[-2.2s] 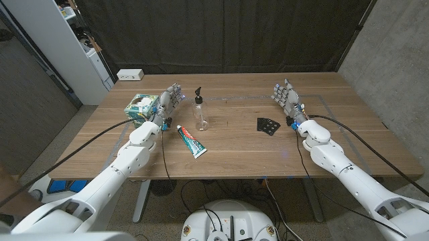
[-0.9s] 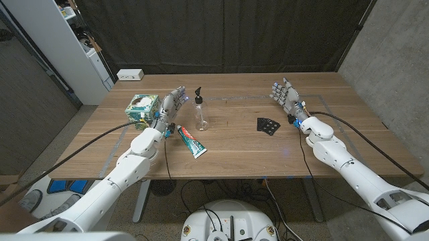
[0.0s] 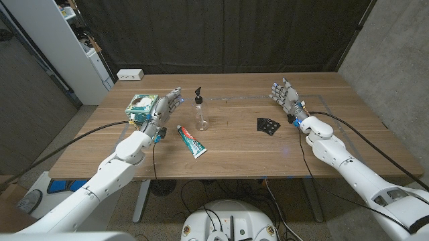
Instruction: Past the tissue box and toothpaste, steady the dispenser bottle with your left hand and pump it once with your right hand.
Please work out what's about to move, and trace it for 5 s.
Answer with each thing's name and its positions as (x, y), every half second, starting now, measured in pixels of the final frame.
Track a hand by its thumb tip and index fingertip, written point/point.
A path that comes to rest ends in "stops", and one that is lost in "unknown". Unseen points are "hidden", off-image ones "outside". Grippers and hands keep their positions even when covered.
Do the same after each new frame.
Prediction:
left robot hand: (180, 92)/(180, 88) (180, 95)/(179, 90) (181, 99)/(178, 91) (185, 105)/(179, 94) (191, 111)/(184, 98) (197, 115)/(192, 101) (201, 116)/(196, 102) (204, 118)/(200, 104) (205, 120)/(203, 106) stops

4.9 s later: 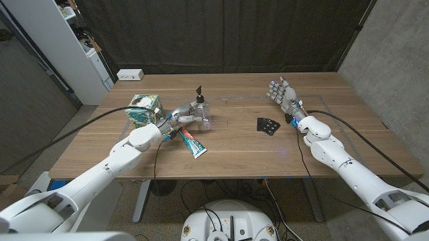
clear dispenser bottle with black pump: (203, 112) (204, 109) (209, 107) (214, 105) (218, 103) (225, 102) (232, 103) (237, 103) (241, 103) (244, 103) (245, 103)
left robot hand: (207, 120)/(204, 105) (210, 119)/(208, 103) (215, 117)/(214, 101) (220, 115)/(220, 99) (225, 113)/(224, 98) (231, 113)/(231, 98) (237, 113)/(238, 98) (243, 114)/(243, 98) (247, 114)/(247, 98) (250, 113)/(250, 98) (251, 113)/(251, 98)
right robot hand: (281, 76)/(272, 82) (281, 74)/(272, 79) (283, 71)/(273, 76) (283, 67)/(274, 73) (279, 65)/(272, 69) (275, 64)/(272, 64) (272, 62)/(272, 59) (269, 60)/(270, 55) (260, 60)/(263, 54) (249, 64)/(253, 56) (240, 69)/(244, 59)

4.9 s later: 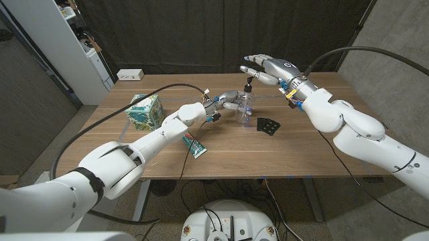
right robot hand: (241, 68)/(245, 58) (239, 74)/(243, 64) (241, 80)/(247, 70) (242, 84)/(247, 76) (242, 87)/(247, 78) (242, 88)/(247, 79) (241, 89)/(246, 79) (241, 90)/(245, 80) (240, 90)/(245, 80) stops

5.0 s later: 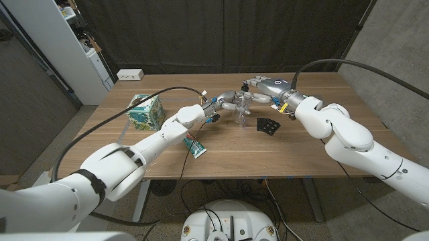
robot's right hand: (241, 97) (241, 100) (240, 102) (240, 101) (240, 98) (240, 95) (241, 93) (241, 91) (240, 89) (239, 86) (238, 81)

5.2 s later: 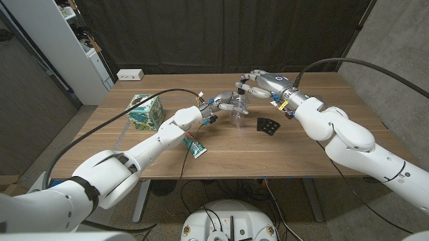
clear dispenser bottle with black pump: (238, 104) (237, 103) (235, 102) (232, 102) (229, 103) (225, 104) (223, 105) stops
left robot hand: (247, 112)/(245, 99) (246, 111)/(244, 98) (245, 110)/(242, 97) (241, 110)/(240, 96) (237, 111)/(237, 97) (234, 112)/(234, 97) (233, 113)/(232, 98) stops
right robot hand: (236, 84)/(241, 77) (242, 78)/(246, 73) (248, 71)/(251, 68) (255, 68)/(256, 66) (262, 66)/(261, 66) (268, 63)/(265, 68) (274, 63)/(269, 70) (279, 66)/(271, 73) (283, 69)/(273, 76) (286, 71)/(274, 78) (286, 73)/(274, 80)

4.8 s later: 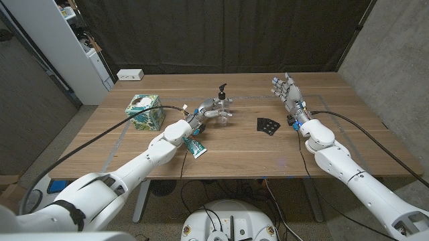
left robot hand: (232, 114)/(231, 100) (232, 114)/(231, 100) (232, 114)/(230, 100) (231, 114)/(229, 100) (230, 114)/(228, 100) (229, 114)/(227, 100) (229, 116)/(226, 102) (228, 117)/(225, 102) (227, 117)/(223, 102) (225, 117)/(219, 102) (222, 114)/(214, 99)

